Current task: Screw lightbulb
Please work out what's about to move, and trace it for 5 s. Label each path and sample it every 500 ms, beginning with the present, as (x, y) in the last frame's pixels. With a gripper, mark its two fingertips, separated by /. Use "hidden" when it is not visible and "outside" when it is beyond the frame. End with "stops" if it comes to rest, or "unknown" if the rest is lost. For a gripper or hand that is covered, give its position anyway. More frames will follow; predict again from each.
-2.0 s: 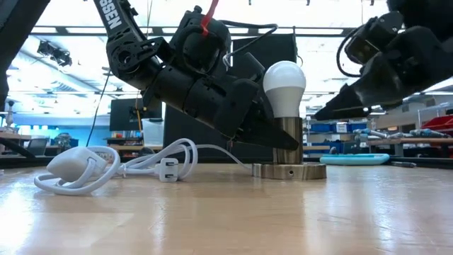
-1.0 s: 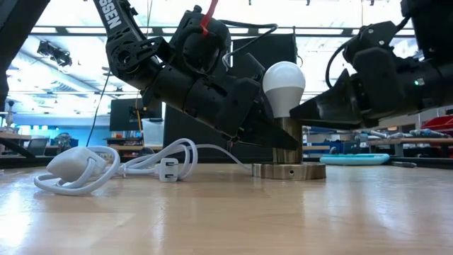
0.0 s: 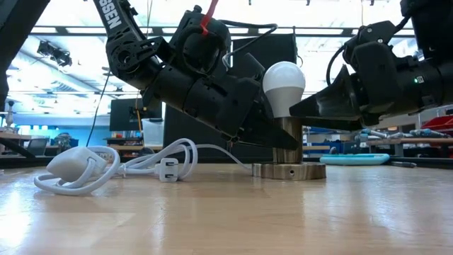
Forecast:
robot's left gripper: (288, 148)/(295, 147) (288, 148)/(295, 146) (288, 148)/(296, 145) (286, 148)/(295, 146) (280, 152)/(289, 152) (280, 153)/(289, 153) (281, 154)/(289, 154) (282, 154)/(290, 154) stops
robot's right gripper: (290, 112)/(294, 121) (291, 127)/(296, 132) (303, 119)/(309, 127) (283, 112)/(290, 120) (269, 113)/(278, 117) (267, 116)/(274, 119) (267, 115)/(272, 118) (271, 116)/(273, 120) (277, 111)/(267, 116) (275, 109)/(264, 118) (296, 108)/(286, 120)

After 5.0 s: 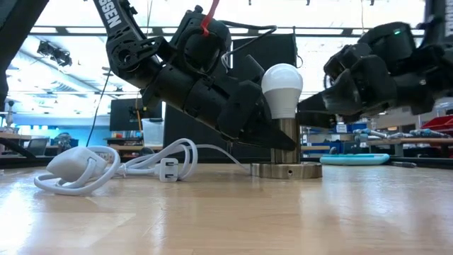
white light bulb: (282, 96) (285, 94) (285, 95) (281, 96) (281, 96) (282, 96) (282, 96) (282, 98) (294, 112) (324, 136) (349, 156)
robot's left gripper: (285, 152)/(292, 152) (286, 152)/(292, 152) (283, 153)/(291, 153) (282, 154)/(289, 154) (281, 153)/(289, 154) (281, 154)/(289, 155) (281, 153)/(289, 154) (281, 153)/(289, 154) (281, 154)/(289, 154) (279, 154)/(288, 153) (276, 153)/(284, 154)
robot's right gripper: (296, 108)/(286, 120) (308, 110)/(309, 119) (277, 115)/(285, 119) (304, 113)/(314, 117) (280, 107)/(288, 113) (288, 120)/(297, 120) (293, 117)/(301, 121) (279, 115)/(288, 118) (316, 116)/(325, 119) (328, 147)/(344, 148) (333, 153)/(349, 153)

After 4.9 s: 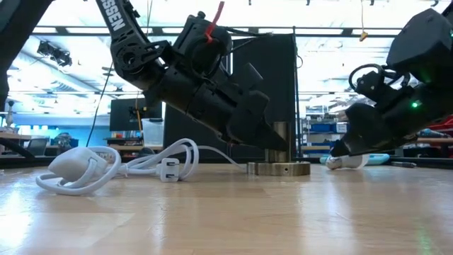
robot's left gripper: (275, 152)/(284, 154) (274, 157)/(284, 159) (268, 137)/(279, 138) (244, 96)/(243, 83) (184, 48)/(166, 29) (152, 94)/(129, 80) (143, 112)/(121, 95) (126, 122)/(101, 109) (122, 97)/(97, 77) (122, 74)/(96, 49) (120, 81)/(94, 58)
robot's right gripper: (333, 154)/(349, 153) (335, 151)/(350, 151) (334, 149)/(349, 149) (358, 94)/(355, 103) (434, 41)/(404, 68) (439, 52)/(404, 78) (444, 50)/(406, 78) outside/(412, 89) outside/(415, 126) outside/(435, 142) outside/(436, 88)

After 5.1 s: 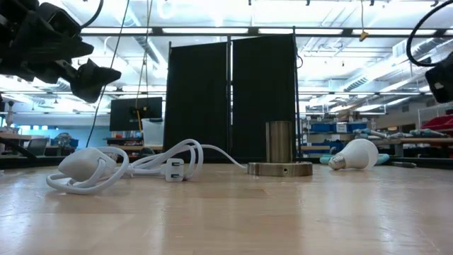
robot's left gripper: (120, 79)/(94, 55) (118, 69)/(91, 43) (112, 61)/(84, 33) (108, 63)/(80, 36) stops
robot's right gripper: outside/(435, 76) outside/(430, 41) outside/(433, 59) outside/(424, 41) outside/(419, 43) (368, 48)/(363, 75) outside outside/(439, 16) stops

